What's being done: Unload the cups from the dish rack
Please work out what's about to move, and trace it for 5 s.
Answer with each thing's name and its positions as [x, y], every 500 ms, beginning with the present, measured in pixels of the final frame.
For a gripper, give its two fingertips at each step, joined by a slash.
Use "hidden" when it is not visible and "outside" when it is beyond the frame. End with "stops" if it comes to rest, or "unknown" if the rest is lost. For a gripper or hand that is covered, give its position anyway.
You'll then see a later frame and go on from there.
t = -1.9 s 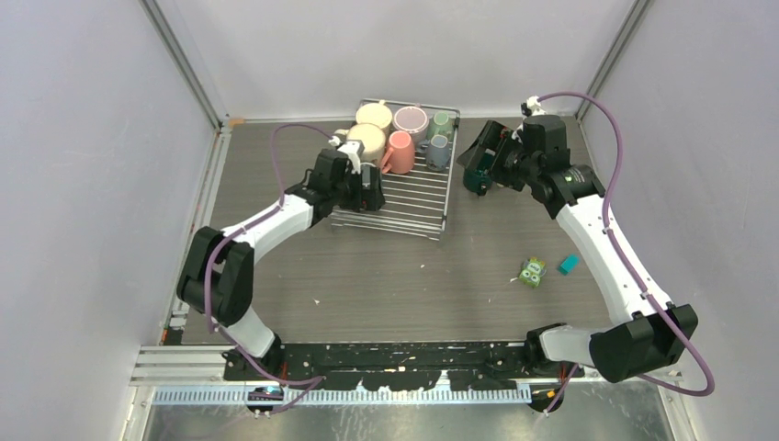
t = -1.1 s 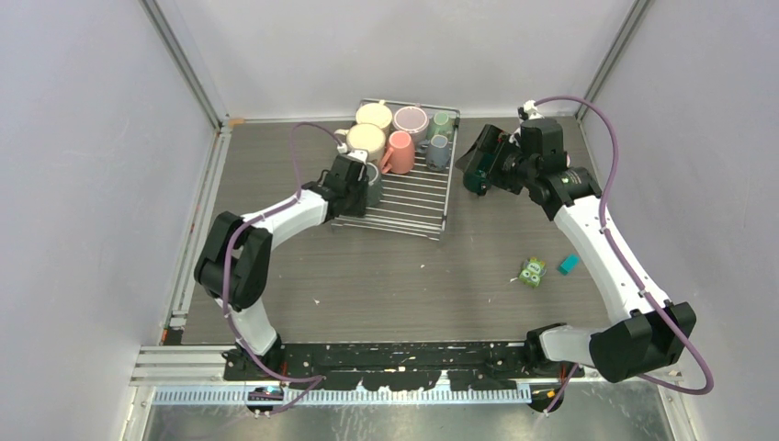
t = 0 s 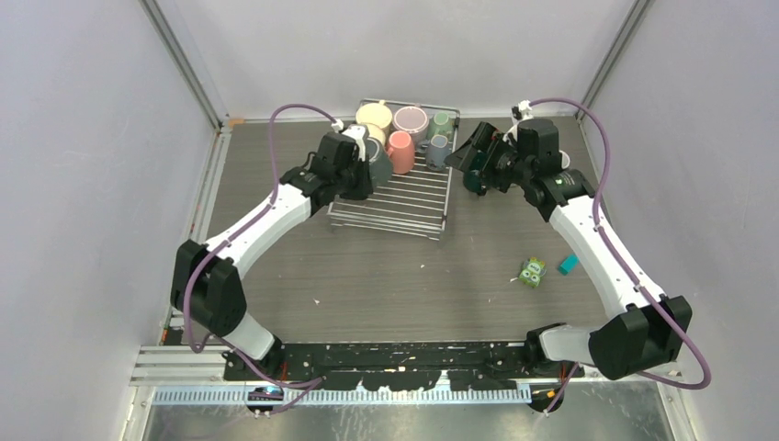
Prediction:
dark grey mug: [376, 162] [391, 155] [401, 146] [408, 139] [413, 136] [420, 142] [438, 159] [493, 178] [545, 193] [561, 195] [564, 198]
robot's left gripper: [367, 189]/[371, 190] [386, 185]/[390, 185] [405, 178]/[408, 176] [416, 167]/[419, 164] [422, 168]/[424, 166] [422, 178]/[434, 159] [405, 196]/[424, 184] [382, 209]/[406, 208] [374, 218]/[400, 221] stops
robot's right gripper: [446, 160]/[474, 175] [432, 156]/[449, 173] [418, 139]/[424, 153] [414, 134]/[414, 142] [414, 132]/[414, 136] [413, 139]/[413, 141] [428, 147]/[429, 148] [486, 168]/[489, 170] [537, 180]/[540, 183] [553, 184]/[555, 186] [558, 185]/[561, 188]

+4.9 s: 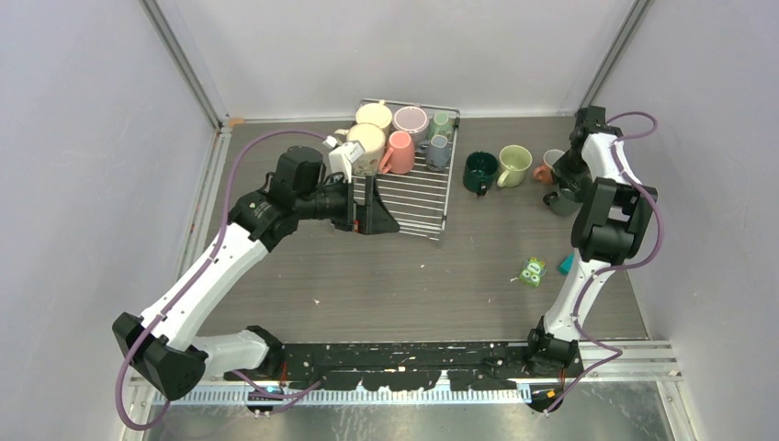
robot's left gripper: [373, 221]/[399, 226] [374, 221]/[399, 226] [374, 221]/[399, 226] [374, 221]/[400, 226] [372, 222]/[398, 226] [369, 189]/[401, 192] [382, 164]/[414, 174] [391, 147]/[420, 162] [386, 148]/[415, 164] [388, 169]/[416, 182] [384, 172]/[404, 180]
robot's right gripper: [558, 185]/[560, 187] [561, 185]/[563, 187] [561, 185]/[565, 189] [559, 181]/[569, 189] [563, 157]/[587, 181] [524, 154]/[554, 178] [507, 159]/[538, 182] [502, 161]/[533, 184] [501, 165]/[532, 188] [499, 169]/[529, 191] [495, 171]/[525, 193]

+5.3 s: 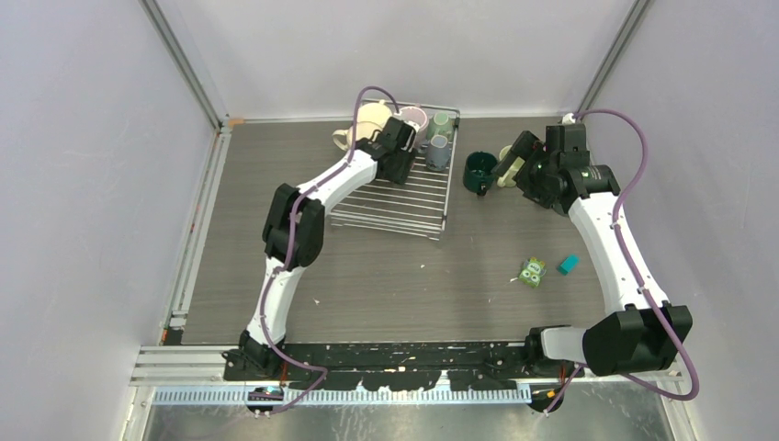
salmon pink mug: [399, 152] [402, 155] [403, 159] [408, 159] [419, 152] [429, 144] [436, 140] [441, 143] [444, 153] [473, 175] [513, 194]
robot's left gripper: [384, 173]/[399, 179] [389, 172]/[394, 174] [390, 174]/[393, 176] [396, 178]/[400, 180] [408, 175]/[412, 175] [425, 173]/[429, 172] [437, 173]/[440, 172] [447, 172]/[450, 169] [436, 192]/[454, 177] [400, 202]/[425, 199] [385, 210]/[413, 213]
robot's right gripper: [494, 171]/[524, 193] [493, 171]/[523, 193] [491, 172]/[521, 193] [481, 170]/[509, 191] [464, 157]/[482, 178] [451, 139]/[458, 158] [446, 132]/[444, 144] [445, 134]/[443, 138] [443, 142]/[443, 145] [469, 155]/[472, 158] [499, 188]/[503, 190]

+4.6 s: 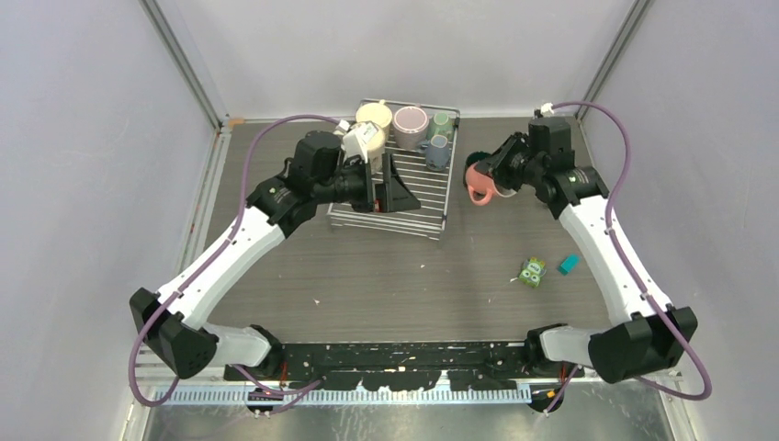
salmon pink mug: [483, 182] [524, 198] [534, 188] stops
robot's left gripper: [393, 204]/[420, 204] [384, 210]/[412, 214] [382, 212]/[409, 218] [382, 213]/[409, 219] [382, 213]/[409, 219] [382, 213]/[410, 220] [383, 214]/[410, 220] [385, 210]/[412, 215] [395, 185]/[426, 190] [408, 155]/[443, 159] [406, 153]/[441, 153]
robot's right gripper: [477, 167]/[481, 170] [505, 190]/[510, 192] [517, 181]/[521, 183] [519, 180]/[523, 182] [521, 184]/[525, 186] [523, 182]/[527, 183] [522, 182]/[528, 184] [521, 175]/[535, 180] [521, 158]/[549, 170] [515, 163]/[552, 182] [526, 166]/[563, 187]

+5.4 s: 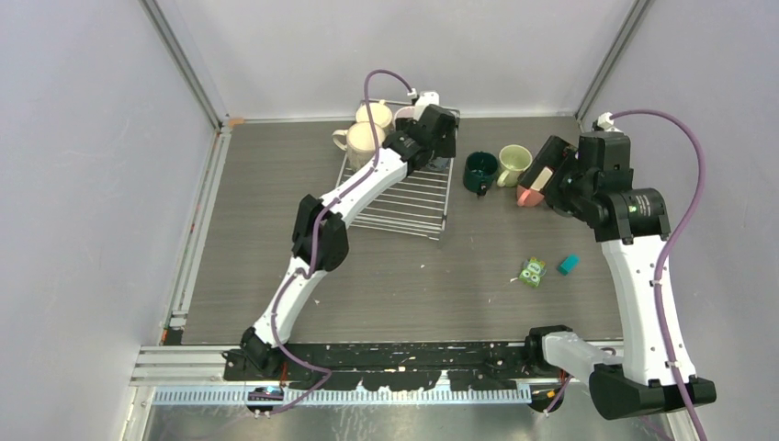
small blue-grey cup: [438, 151] hidden hidden hidden hidden hidden hidden hidden [433, 157] [436, 162] [441, 168]
robot's left gripper: [413, 148]/[447, 147] [418, 146]/[451, 143] [412, 147]/[444, 143] [405, 156]/[429, 155] [404, 148]/[428, 147] [405, 150]/[428, 149] [405, 153]/[429, 153] [406, 155]/[428, 156] [413, 146]/[438, 145] [427, 168]/[448, 158] [435, 167]/[450, 149]
robot's right gripper: [522, 177]/[559, 198] [521, 180]/[557, 201] [518, 185]/[555, 206] [514, 189]/[549, 208] [512, 190]/[548, 209] [510, 190]/[545, 209] [508, 191]/[543, 210] [503, 190]/[536, 208] [487, 184]/[517, 203] [461, 173]/[483, 188] [449, 167]/[463, 176]

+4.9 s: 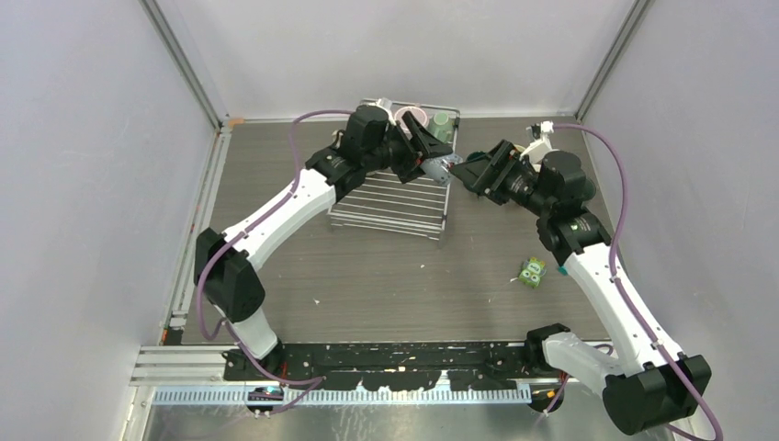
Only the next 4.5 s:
small blue-grey cup: [439, 168] [444, 166] [448, 164] [455, 169] [462, 174] [487, 182] [505, 182] [520, 171] [525, 154] [526, 149]
robot's left gripper: [433, 167]/[449, 150] [443, 169]/[453, 148] [447, 168]/[453, 145] [443, 177]/[451, 145] [424, 164]/[434, 137] [402, 184]/[423, 172] [379, 198]/[403, 199] [376, 204]/[401, 206] [377, 207]/[402, 210] [377, 211]/[403, 213]
robot's right gripper: [452, 168]/[467, 179] [444, 161]/[451, 167] [444, 159]/[444, 160] [444, 164]/[445, 165] [462, 173]/[464, 174] [480, 184]/[482, 185] [489, 185]/[491, 186] [518, 158]/[520, 159] [513, 145]/[515, 146] [509, 146]/[511, 147]

